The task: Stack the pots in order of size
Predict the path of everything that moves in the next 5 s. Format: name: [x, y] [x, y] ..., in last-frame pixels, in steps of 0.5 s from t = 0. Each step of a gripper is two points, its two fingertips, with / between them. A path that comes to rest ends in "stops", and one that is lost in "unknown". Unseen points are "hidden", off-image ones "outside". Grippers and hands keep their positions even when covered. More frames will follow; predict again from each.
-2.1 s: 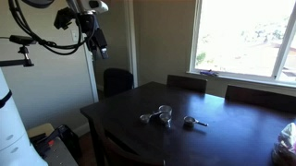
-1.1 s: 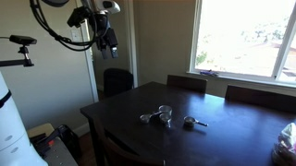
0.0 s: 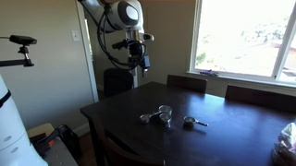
gripper: [145, 77]/[135, 76] [149, 78]/[137, 78] [164, 86]/[149, 86] [172, 98]/[156, 98] [174, 98]/[158, 98] [173, 107]/[158, 107] [175, 119]/[160, 119] [177, 121]/[163, 121] [176, 123]/[164, 123] [175, 123]/[166, 123] [173, 124]/[168, 124]

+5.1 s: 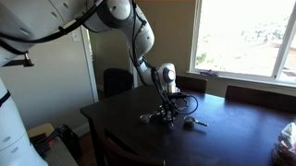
small steel measuring cup: [168, 119] [172, 114] [176, 109] [170, 104] [166, 105] [166, 109] stops
gripper: [172, 124]/[168, 124] [175, 121]/[170, 121] [182, 114]/[177, 115] [175, 108]/[171, 109] [170, 108]/[165, 109] [171, 111]/[166, 112] [174, 112]/[167, 113] [179, 107]/[166, 109] [186, 103]/[173, 105] [189, 106]/[175, 108] [182, 111]/[167, 112]

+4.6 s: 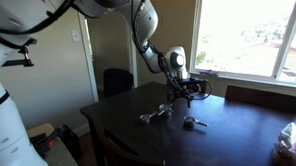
gripper: [189, 108]/[175, 109] [180, 111]/[165, 112] [176, 110]/[160, 111] [173, 113]/[158, 113] [172, 115]/[158, 115] [178, 114]/[164, 115] [184, 115]/[171, 117] [190, 117]/[177, 120] [189, 123]/[178, 125] [188, 124]/[183, 125] [185, 124]/[184, 124]

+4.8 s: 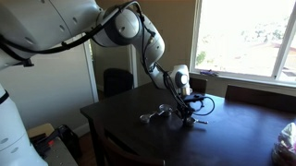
medium steel measuring cup: [193, 121] [191, 122] [190, 122] [190, 122] [190, 122] [190, 122] [190, 122] [185, 123] [175, 124] [166, 125] [166, 125]
gripper: [186, 124]/[185, 124] [183, 122]/[182, 123] [181, 115]/[179, 115] [184, 114]/[175, 116] [188, 117]/[174, 119] [187, 122]/[173, 123] [185, 125]/[171, 126] [180, 126]/[166, 127] [165, 128]/[151, 127] [159, 126]/[144, 126] [162, 120]/[149, 121]

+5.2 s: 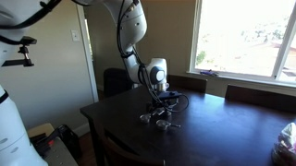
medium steel measuring cup: [166, 125] [166, 125] [166, 125] [166, 125] [167, 123] [168, 120] [170, 122] [171, 122] [171, 121] [169, 120] [167, 118]
gripper: [166, 116]/[152, 119] [175, 114]/[163, 119] [178, 116]/[168, 121] [177, 121]/[169, 126] [178, 125]/[174, 128] [179, 128]/[178, 129] [182, 131]/[182, 131] [184, 127]/[183, 128] [181, 119]/[180, 120] [176, 114]/[175, 115] [173, 112]/[172, 113]

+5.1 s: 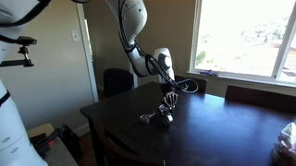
gripper: [173, 112]/[172, 113] [171, 114]/[169, 115] [170, 113]/[162, 118] [172, 112]/[161, 119] [172, 111]/[161, 118] [177, 114]/[167, 119] [174, 119]/[170, 121] [173, 120]/[172, 121] [172, 121]/[172, 121] [173, 118]/[173, 118] [171, 117]/[169, 118]

